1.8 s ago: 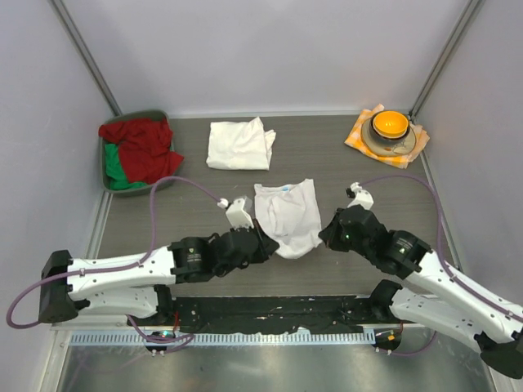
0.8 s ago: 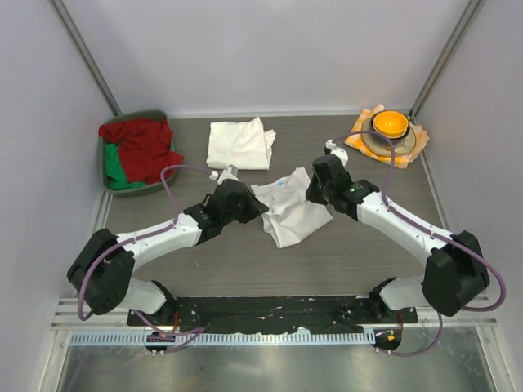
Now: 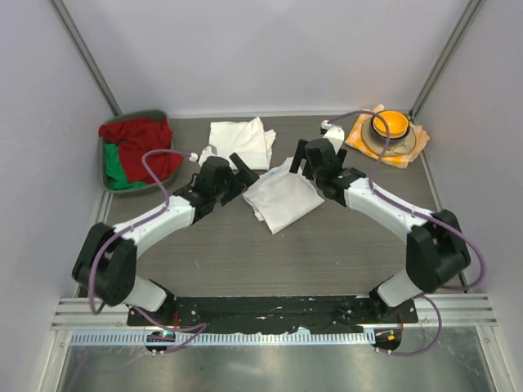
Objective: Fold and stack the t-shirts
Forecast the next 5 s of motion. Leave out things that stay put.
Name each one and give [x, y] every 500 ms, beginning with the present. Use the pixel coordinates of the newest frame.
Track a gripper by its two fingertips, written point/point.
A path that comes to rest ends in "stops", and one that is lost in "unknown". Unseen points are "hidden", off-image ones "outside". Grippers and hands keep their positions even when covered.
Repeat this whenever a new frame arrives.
white t-shirt with blue neck label: [282, 197] [280, 196] [278, 196] [275, 197] [271, 216] [271, 227] [271, 228] [271, 228] [271, 227] [271, 224] [270, 222]
robot's left gripper: [238, 192]/[258, 177] [216, 234]/[240, 223] [211, 243]/[234, 232] [209, 242]/[232, 231] [209, 243]/[232, 232] [207, 246]/[231, 236] [203, 245]/[225, 232] [205, 250]/[227, 237] [204, 249]/[226, 235] [202, 250]/[224, 236] [207, 248]/[228, 234]
robot's right gripper: [295, 163]/[322, 168] [279, 213]/[305, 198] [280, 198]/[303, 185] [276, 204]/[301, 197] [262, 220]/[288, 222] [261, 224]/[289, 216] [273, 273]/[282, 249] [281, 277]/[285, 256] [277, 263]/[282, 244] [274, 251]/[277, 244] [274, 247]/[275, 247]

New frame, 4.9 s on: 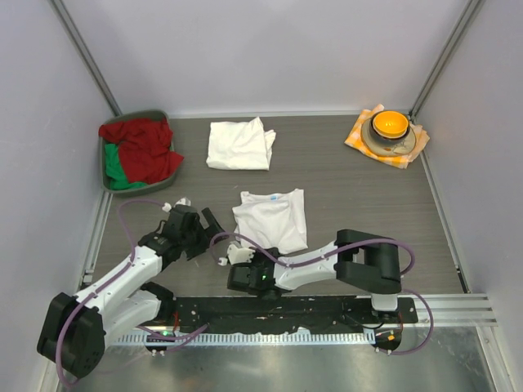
white t-shirt with blue neck label: [270, 222] [267, 225] [265, 227] [265, 227] [265, 227] [265, 227] [261, 229] [260, 230] [269, 216] [276, 190] [271, 164]
robot's left gripper: [206, 249]/[227, 235] [222, 243]/[235, 226] [223, 237]/[224, 217] [226, 245]/[225, 222] [230, 255]/[231, 230] [237, 246]/[238, 221] [244, 239]/[245, 216] [249, 232]/[249, 230] [265, 212]/[265, 211] [280, 179]/[281, 179] [276, 156]/[277, 155]
robot's right gripper: [274, 248]/[275, 248] [269, 235]/[270, 234] [270, 236]/[271, 236] [270, 238]/[270, 237] [271, 239]/[271, 238] [272, 239]/[272, 238] [262, 235]/[262, 235] [261, 243]/[266, 236] [276, 248]/[299, 229] [303, 234]/[335, 228] [310, 238]/[342, 234]

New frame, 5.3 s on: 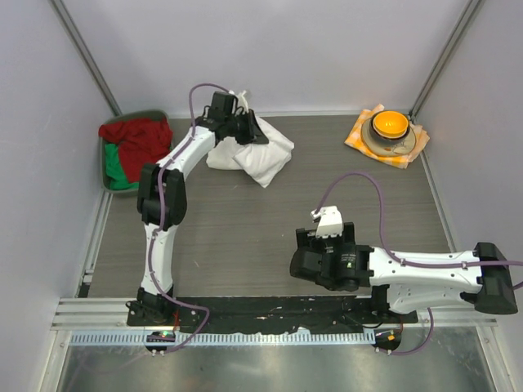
white t-shirt with blue neck label: [263, 151] [248, 131] [236, 148] stops
robot's left gripper: [267, 141]/[268, 141] [246, 121]/[247, 120] [223, 153]/[233, 138] [206, 131]/[220, 116] [178, 128]/[197, 110] [190, 174]/[208, 157] [195, 187]/[212, 170] stops
robot's right gripper: [307, 240]/[339, 236] [300, 244]/[331, 239] [296, 243]/[327, 237] [293, 239]/[324, 232] [271, 172]/[300, 171] [231, 127]/[254, 124] [234, 134]/[254, 132] [235, 134]/[246, 133] [243, 134]/[243, 134] [248, 131]/[248, 131] [255, 119]/[255, 119]

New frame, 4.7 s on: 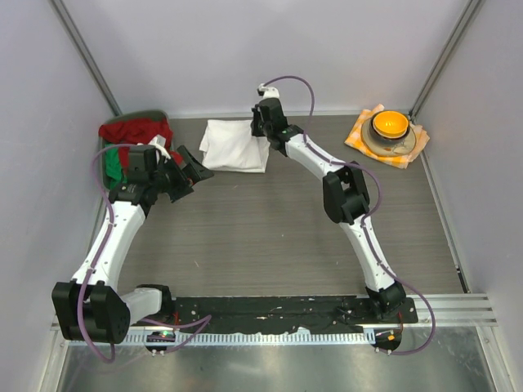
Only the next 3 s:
robot's left gripper: [193, 189]/[212, 173] [192, 189]/[211, 173] [192, 175]/[211, 159] [232, 139]/[243, 122] [235, 130]/[244, 113] [215, 133]/[225, 117] [203, 127]/[227, 117]
robot's right gripper: [253, 125]/[253, 125] [247, 121]/[264, 121] [261, 129]/[286, 126] [285, 137]/[313, 137] [288, 171]/[315, 170] [296, 178]/[325, 181] [305, 179]/[334, 182]

